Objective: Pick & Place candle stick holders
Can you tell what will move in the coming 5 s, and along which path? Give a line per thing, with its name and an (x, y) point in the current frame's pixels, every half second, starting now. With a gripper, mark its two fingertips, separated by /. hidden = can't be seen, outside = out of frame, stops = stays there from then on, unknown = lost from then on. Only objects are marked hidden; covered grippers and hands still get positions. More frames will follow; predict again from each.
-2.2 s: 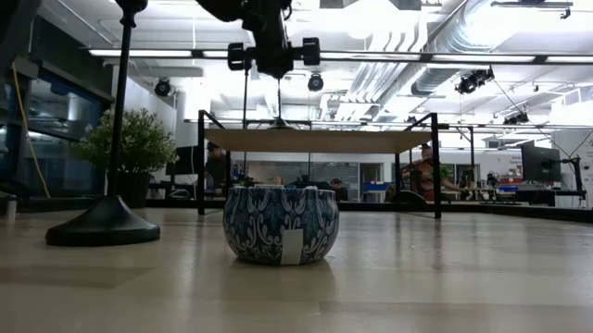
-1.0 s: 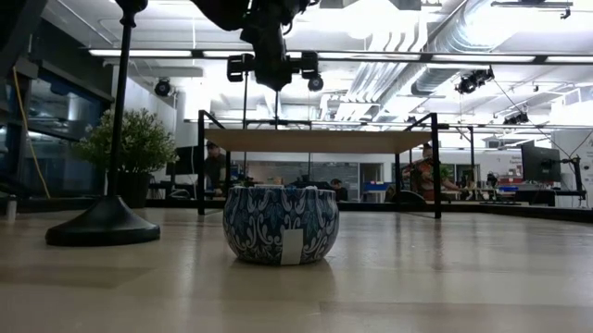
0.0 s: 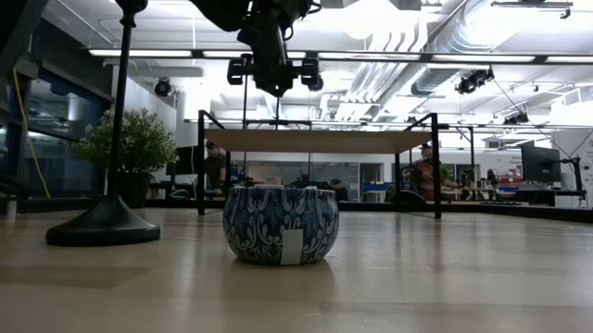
robot's left gripper: (276, 92)/(279, 92) (272, 92)/(281, 92) (267, 84)/(281, 85) (263, 55)/(277, 57) (250, 15)/(263, 13) outside outside outside outside outside outside

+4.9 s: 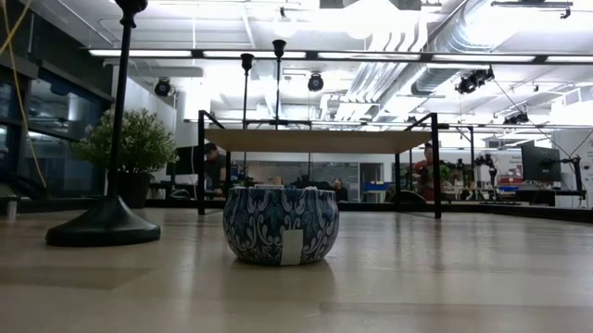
black candlestick holder: hidden hidden hidden hidden hidden hidden hidden hidden hidden (107, 39) (163, 41)

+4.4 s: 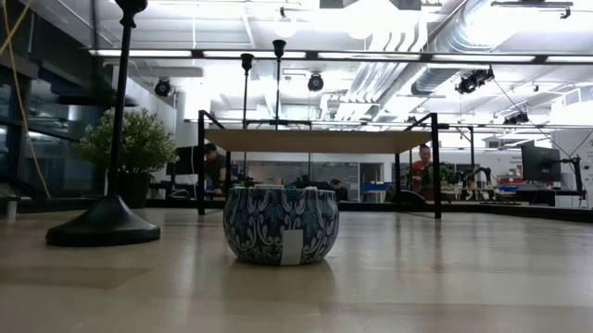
black candlestick holder: (96, 39) (152, 41) (208, 43) (227, 59) (238, 78) (237, 84) (235, 87) (235, 88) (235, 90) (238, 93) (241, 95)
robot's left gripper: outside outside outside (230, 26)/(230, 26) (227, 44)/(227, 44) (226, 46)/(226, 46) (226, 51)/(226, 51) (227, 54)/(227, 54) (222, 59)/(227, 57) (221, 60)/(231, 54) (224, 41)/(232, 35)

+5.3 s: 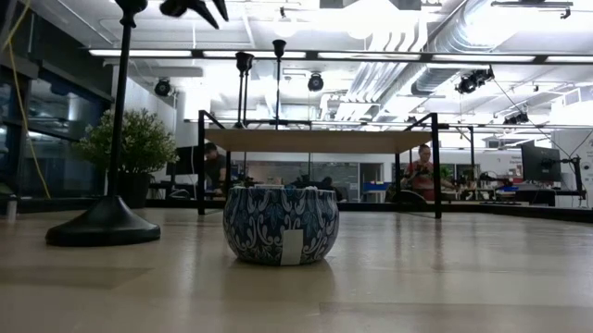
black candlestick holder: (109, 120) (109, 120) (109, 120) (109, 120) (109, 120) (109, 120) (109, 120) (109, 120) (115, 114) (164, 85) (249, 51)
robot's left gripper: (219, 27)/(227, 20) outside outside (41, 40)/(29, 19) (72, 83)/(62, 67) (86, 72)/(76, 54) (110, 69)/(95, 34) (144, 84)/(140, 61) (141, 77)/(140, 74) (176, 43)/(176, 42) outside

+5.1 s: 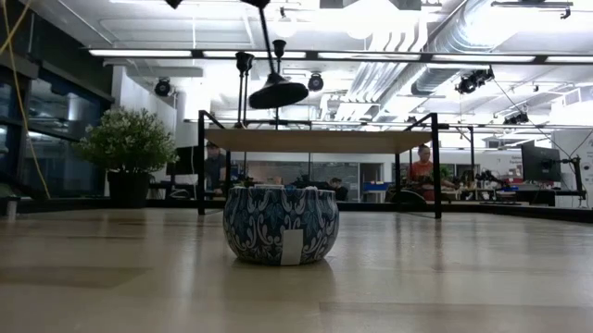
black candlestick holder: (272, 42) (284, 44) (283, 55) (282, 62) (297, 58) (296, 67) (285, 77) (280, 80) (278, 82) stops
robot's left gripper: (269, 2)/(269, 1) (283, 12)/(283, 12) (279, 36)/(280, 36) (272, 47)/(273, 47) (295, 37)/(296, 36) (307, 52)/(308, 52) (289, 61)/(289, 61) (283, 69)/(283, 69) (281, 72)/(282, 72) (279, 74)/(280, 74) (277, 76)/(278, 76)

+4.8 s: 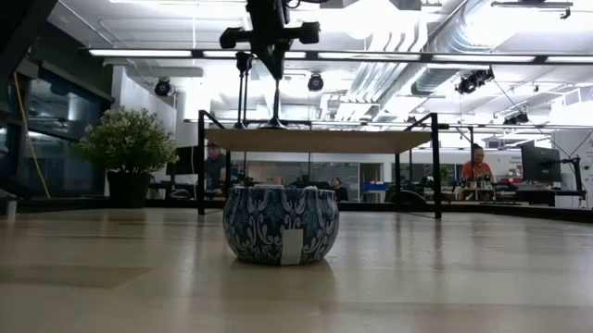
robot's left gripper: (277, 76)/(278, 76) (276, 77)/(277, 77) (277, 77)/(278, 77) (279, 79)/(280, 79) (277, 79)/(281, 79) (274, 79)/(285, 80) (271, 78)/(290, 79) (272, 76)/(292, 77) (263, 61)/(284, 62) (253, 30)/(274, 32) (211, 41)/(236, 36)

